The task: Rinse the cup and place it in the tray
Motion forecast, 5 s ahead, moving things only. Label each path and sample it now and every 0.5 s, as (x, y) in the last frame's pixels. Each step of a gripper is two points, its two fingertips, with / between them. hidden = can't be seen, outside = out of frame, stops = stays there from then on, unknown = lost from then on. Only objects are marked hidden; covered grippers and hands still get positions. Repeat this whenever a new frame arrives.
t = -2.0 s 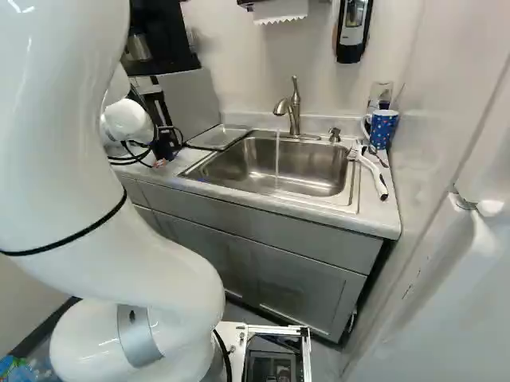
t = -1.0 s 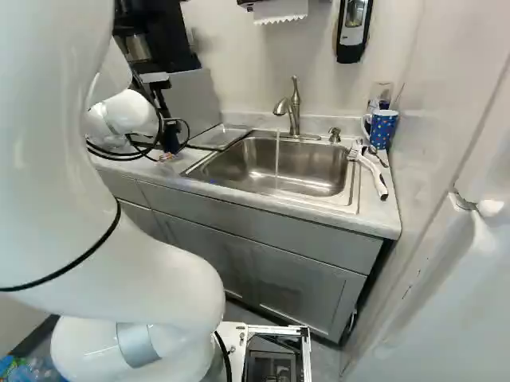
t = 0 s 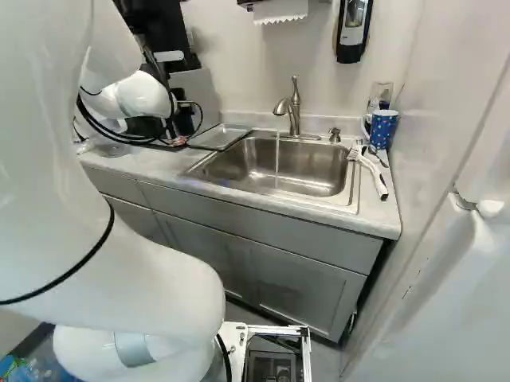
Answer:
black cup: (183, 121) (196, 117) (209, 116) (223, 116) (235, 120) (245, 129) (253, 137) (259, 143) (262, 148) (272, 148) (280, 148)
black gripper: (175, 114)/(194, 115) (188, 110)/(206, 112) (201, 109)/(220, 111) (214, 110)/(233, 111) (226, 115)/(245, 117) (236, 124)/(255, 126) (244, 133)/(263, 135) (250, 140)/(269, 142) (253, 144)/(272, 146) (263, 144)/(282, 146) (272, 146)/(291, 147)

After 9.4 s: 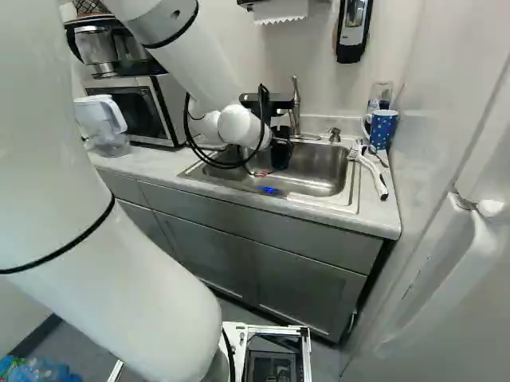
black cup: (280, 148) (275, 148) (269, 147) (264, 147) (256, 140) (248, 133) (244, 126) (244, 118) (243, 110) (243, 106) (242, 102)
black gripper: (272, 146)/(291, 147) (266, 145)/(285, 147) (261, 145)/(280, 147) (255, 145)/(274, 146) (247, 137)/(266, 139) (238, 130)/(259, 131) (235, 122)/(256, 123) (234, 114)/(255, 115) (233, 106)/(255, 107) (233, 102)/(255, 104) (233, 97)/(254, 101)

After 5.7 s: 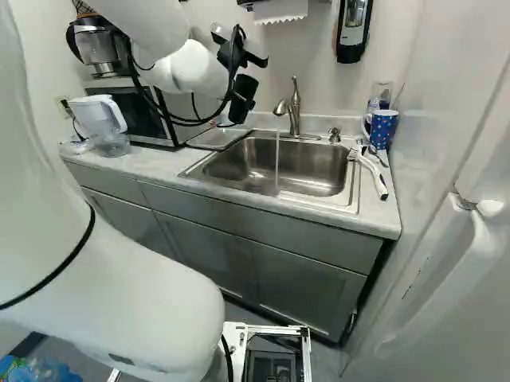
black gripper: (233, 92)/(253, 103) (236, 90)/(252, 106) (239, 86)/(250, 107) (242, 84)/(246, 106) (246, 83)/(243, 105) (249, 83)/(241, 103) (251, 84)/(237, 101) (251, 84)/(237, 101) (249, 83)/(240, 103) (246, 83)/(243, 105) (243, 84)/(245, 106)

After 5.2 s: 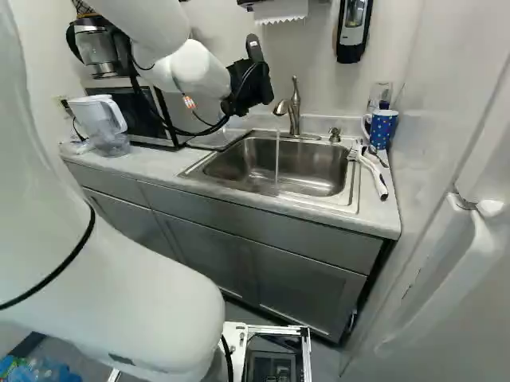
black cup: (244, 95) (243, 97) (242, 98) (242, 99) (242, 99) (242, 99) (237, 99) (230, 98) (224, 99) (218, 100) (218, 107)
black gripper: (242, 84)/(246, 107) (238, 87)/(250, 107) (236, 90)/(252, 105) (234, 93)/(254, 103) (232, 95)/(254, 99) (232, 96)/(254, 97) (227, 96)/(249, 96) (221, 95)/(241, 95) (215, 96)/(235, 97) (209, 97)/(228, 98) (210, 104)/(229, 105)

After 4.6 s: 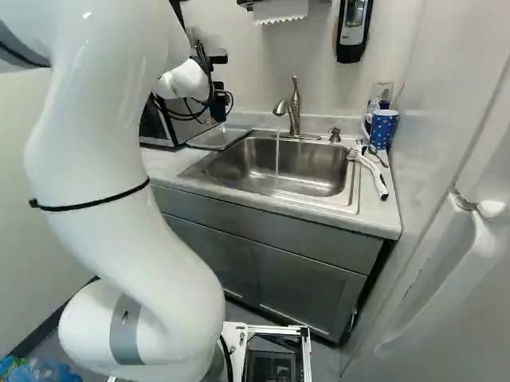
black cup: (217, 101) (219, 109) (220, 116) (218, 121) stops
black gripper: (208, 98)/(227, 99) (210, 106)/(229, 107) (211, 113)/(231, 114) (208, 115)/(232, 116) (206, 114)/(234, 116) (205, 108)/(235, 110) (204, 102)/(235, 104) (204, 94)/(237, 97) (206, 84)/(239, 88) (211, 75)/(245, 78) (219, 68)/(254, 72)

